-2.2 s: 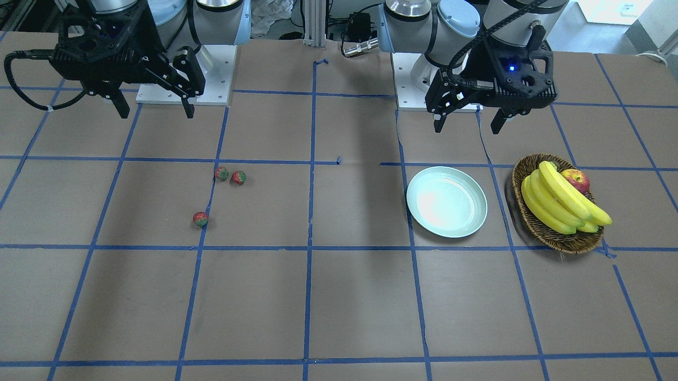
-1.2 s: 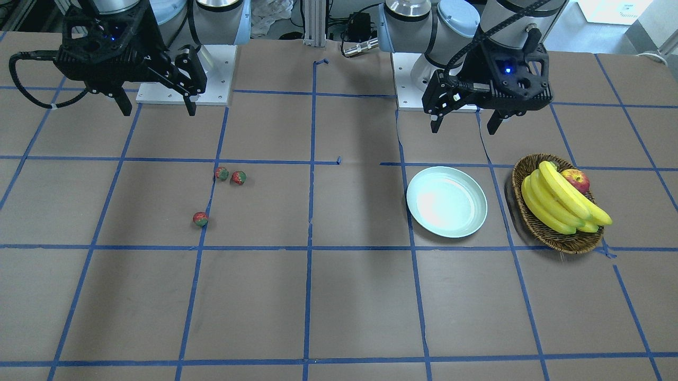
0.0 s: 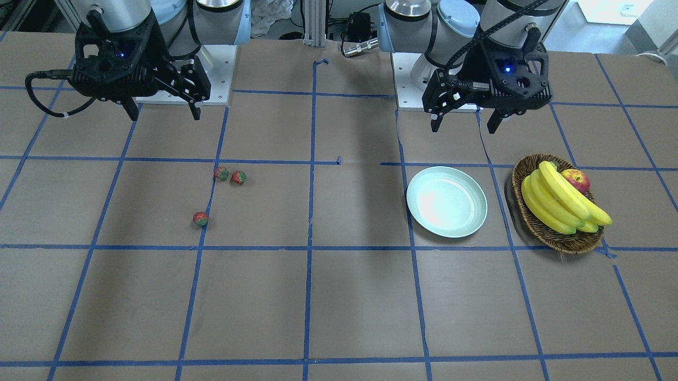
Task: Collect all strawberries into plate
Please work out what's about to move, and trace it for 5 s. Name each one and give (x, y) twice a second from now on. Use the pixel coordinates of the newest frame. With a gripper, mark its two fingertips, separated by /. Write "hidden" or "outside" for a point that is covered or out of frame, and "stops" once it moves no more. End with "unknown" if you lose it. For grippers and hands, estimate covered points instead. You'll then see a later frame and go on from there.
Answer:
red strawberry: (200, 219) (200, 219) (200, 219) (200, 219) (200, 222) (200, 226) (199, 230) hidden hidden hidden (324, 213)
robot's right gripper: (196, 117)/(139, 117) (200, 157)/(149, 157) (210, 208)/(167, 208) (220, 216)/(182, 216) (218, 214)/(183, 214) (208, 219)/(192, 219) (206, 231)/(191, 230) (280, 217)/(266, 217) (324, 208)/(311, 208) (332, 210)/(312, 211) (302, 201)/(265, 201)

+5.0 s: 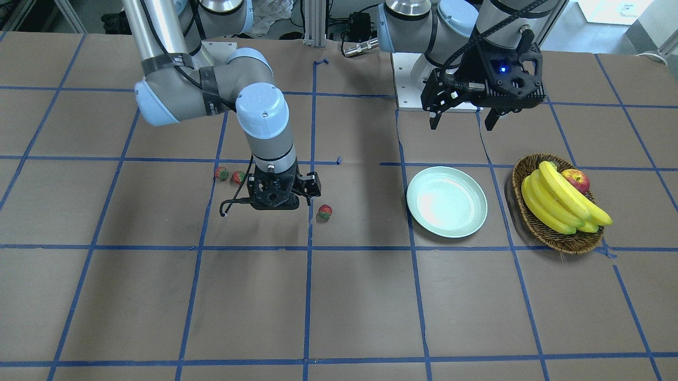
red strawberry: (238, 178) (238, 178) (238, 178) hidden hidden hidden hidden hidden (347, 197) stops
robot's right gripper: (306, 202)/(268, 202) (259, 185)/(222, 181) (261, 181)/(225, 176) (258, 179)/(230, 175) (252, 181)/(238, 179) (283, 192)/(269, 190) (344, 187)/(331, 187) (358, 192)/(339, 192) (353, 191)/(317, 191) (277, 180)/(241, 178) (248, 165)/(214, 167)

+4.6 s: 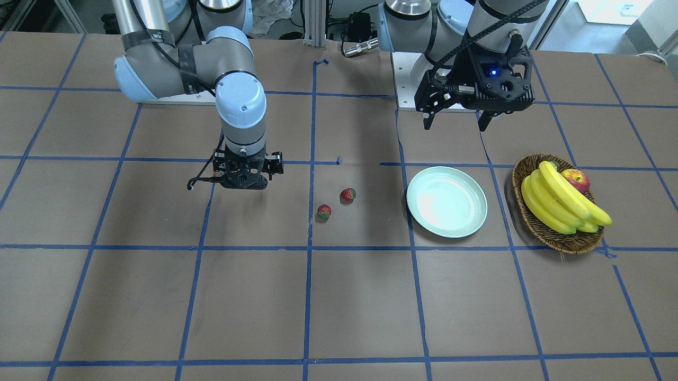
robot's right gripper: (271, 178)/(234, 176) (247, 164)/(212, 168) (240, 167)/(207, 171) (232, 171)/(215, 173) (247, 185)/(234, 186) (317, 203)/(304, 204) (369, 212)/(355, 212) (374, 211)/(361, 211) (384, 208)/(352, 209) (348, 199)/(308, 200) (262, 171)/(214, 168)

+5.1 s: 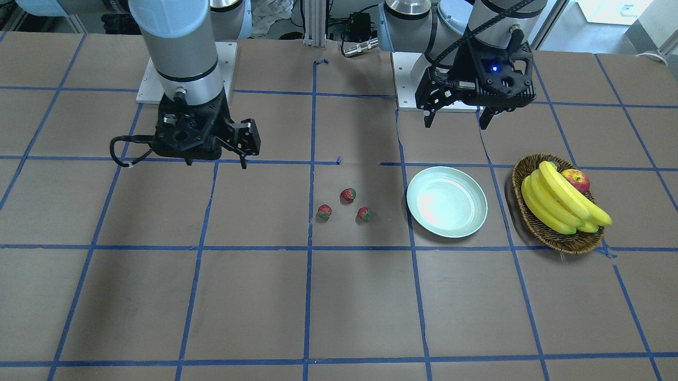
robot's left gripper: (479, 126)/(429, 125) (479, 126)/(429, 125) (478, 128)/(429, 127) (473, 131)/(424, 130) (444, 161)/(399, 161) (414, 189)/(375, 189) (402, 208)/(367, 210) (384, 215)/(356, 219) (380, 217)/(355, 221) (377, 217)/(356, 220) (372, 217)/(358, 219)
robot's right gripper: (244, 165)/(195, 162) (204, 145)/(152, 138) (204, 136)/(152, 128) (210, 124)/(158, 118) (208, 133)/(154, 128) (206, 134)/(150, 132) stops

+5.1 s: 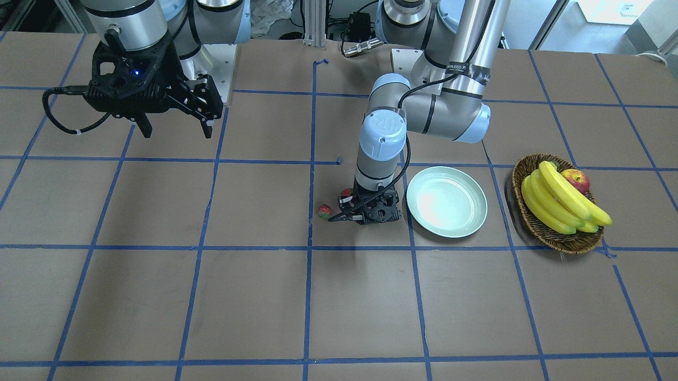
robot's left gripper: (372, 218)/(360, 219) (401, 209)/(388, 210) (426, 193)/(413, 193) (431, 193)/(414, 193) (424, 194)/(387, 194) (381, 188)/(348, 188) (364, 193)/(338, 191) (358, 195)/(342, 195) (369, 197)/(355, 196) (425, 193)/(411, 191) (442, 192)/(423, 190)

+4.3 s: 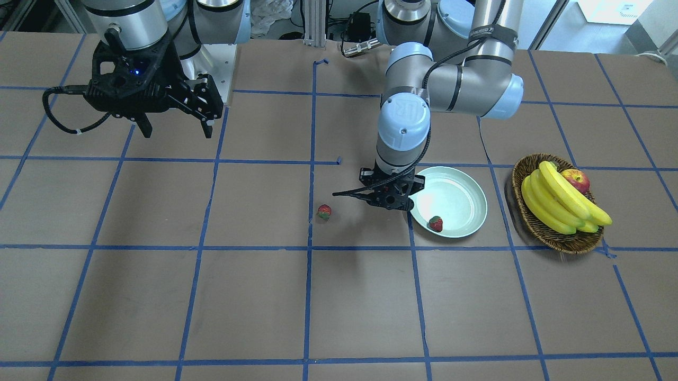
red strawberry: (324, 213) (324, 213) (324, 213) (324, 213) hidden hidden hidden hidden hidden hidden (442, 188)
robot's left gripper: (399, 195)/(385, 193) (442, 191)/(428, 189) (428, 196)/(398, 194) (373, 205)/(336, 208) (343, 210)/(312, 213) (336, 212)/(316, 214) (343, 214)/(331, 214) (406, 203)/(393, 202) (458, 194)/(445, 193) (472, 200)/(440, 198) (453, 183)/(409, 180)

